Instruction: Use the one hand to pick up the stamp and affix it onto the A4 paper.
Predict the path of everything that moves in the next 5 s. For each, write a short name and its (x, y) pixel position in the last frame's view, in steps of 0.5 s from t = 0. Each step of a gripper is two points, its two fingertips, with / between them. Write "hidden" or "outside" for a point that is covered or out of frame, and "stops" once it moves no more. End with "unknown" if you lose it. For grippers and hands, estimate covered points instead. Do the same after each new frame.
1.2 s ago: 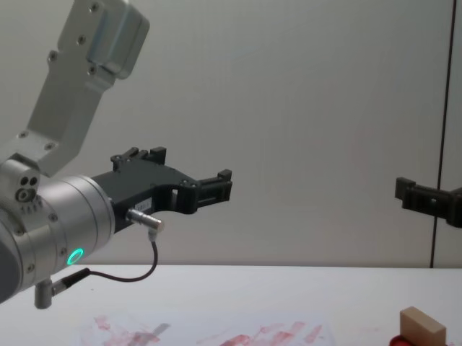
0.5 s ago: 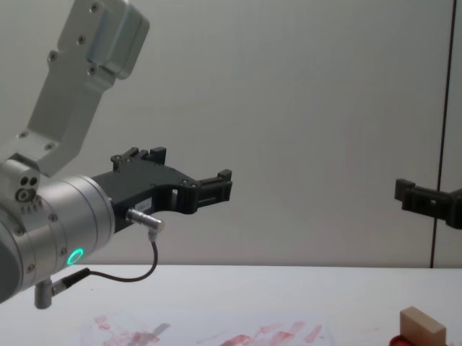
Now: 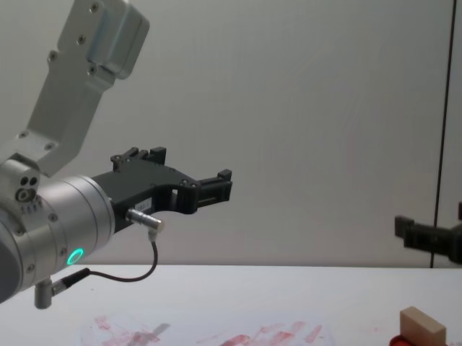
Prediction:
wooden block stamp: (422, 331) (422, 331) (422, 331) (422, 331) (422, 331) (419, 318) (384, 296) (356, 306) (332, 325) (318, 339) (318, 345)
right gripper: (401, 226)/(461, 210) (406, 272)/(461, 255) (406, 309)/(460, 290) (401, 326)/(450, 309) (404, 330)/(437, 317) (405, 309)/(425, 300) (373, 284)/(390, 276) (345, 296)/(361, 286) (320, 317)/(336, 306) (304, 335)/(320, 323) (304, 345)/(320, 336)

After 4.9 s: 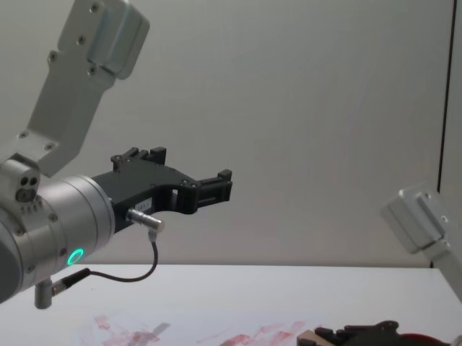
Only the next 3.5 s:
wooden block stamp: (318, 345) (318, 345) (317, 345) (327, 262) (372, 264) (408, 294) (416, 321) (415, 333)
right gripper: (304, 345)/(320, 335) (303, 345)/(320, 339) (304, 339)/(321, 327) (316, 249)/(334, 241) (360, 251)/(378, 241) (396, 283)/(414, 274) (404, 305)/(423, 296) (395, 314)/(431, 299)

